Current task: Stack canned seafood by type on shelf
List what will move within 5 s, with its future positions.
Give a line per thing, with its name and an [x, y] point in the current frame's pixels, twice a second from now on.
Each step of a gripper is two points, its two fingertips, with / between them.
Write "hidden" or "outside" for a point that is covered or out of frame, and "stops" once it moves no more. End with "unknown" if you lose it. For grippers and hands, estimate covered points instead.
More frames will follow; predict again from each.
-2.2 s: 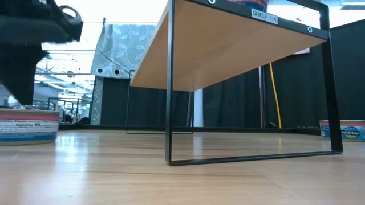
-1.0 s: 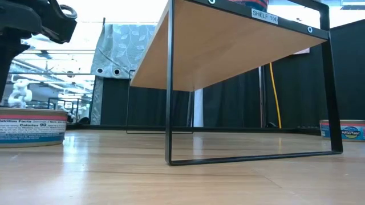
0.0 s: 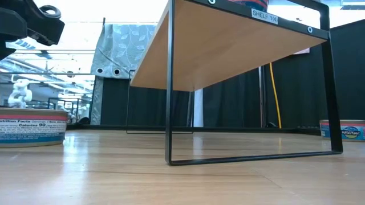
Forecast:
blue and pink seafood can: [31, 128] [17, 118] [2, 109] [5, 110] [7, 111] [7, 111] [7, 111] [8, 93] hidden hidden hidden
robot's left gripper: outside outside outside outside [22, 29]/outside [19, 54]/outside [17, 98]/outside [6, 99]/outside outside outside outside

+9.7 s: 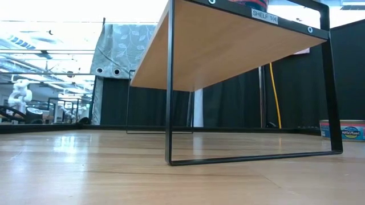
blue and pink seafood can: [344, 130] [344, 130] [344, 130] [344, 130] [344, 130] [344, 130] [344, 130] [344, 130] [334, 128] [322, 124] [310, 121]
robot's right gripper: outside outside outside outside [319, 16]/[311, 31] outside/[362, 91] [348, 103]/[348, 103] [346, 116]/[346, 116] [345, 125]/[345, 125] [344, 133]/[344, 133] outside

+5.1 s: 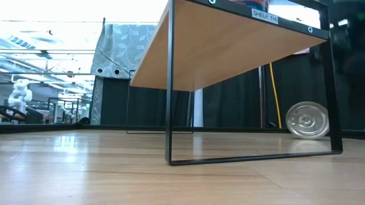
blue and pink seafood can: [307, 120] [297, 121] [293, 121] [290, 119] [289, 92] [285, 10] hidden hidden hidden hidden hidden
robot's right gripper: [357, 120]/[357, 120] [307, 86]/[309, 84] [291, 101]/[296, 99] [293, 122]/[296, 119] [296, 107]/[297, 108] [290, 2]/[289, 17] outside outside outside outside outside

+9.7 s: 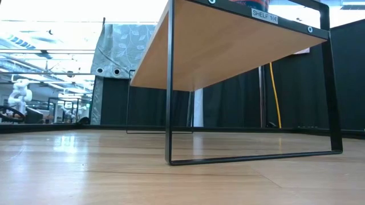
robot's left gripper: outside outside outside outside outside [119, 18]/[119, 18] [105, 38]/[105, 38] [105, 38]/[105, 38] [102, 31]/[102, 31] [94, 40]/[94, 39] [92, 46]/[91, 46]
robot's right gripper: outside outside outside outside [295, 36]/[295, 36] [293, 73]/[293, 73] [294, 71]/[294, 71] [297, 58]/[297, 58] [300, 57]/[300, 57] stops

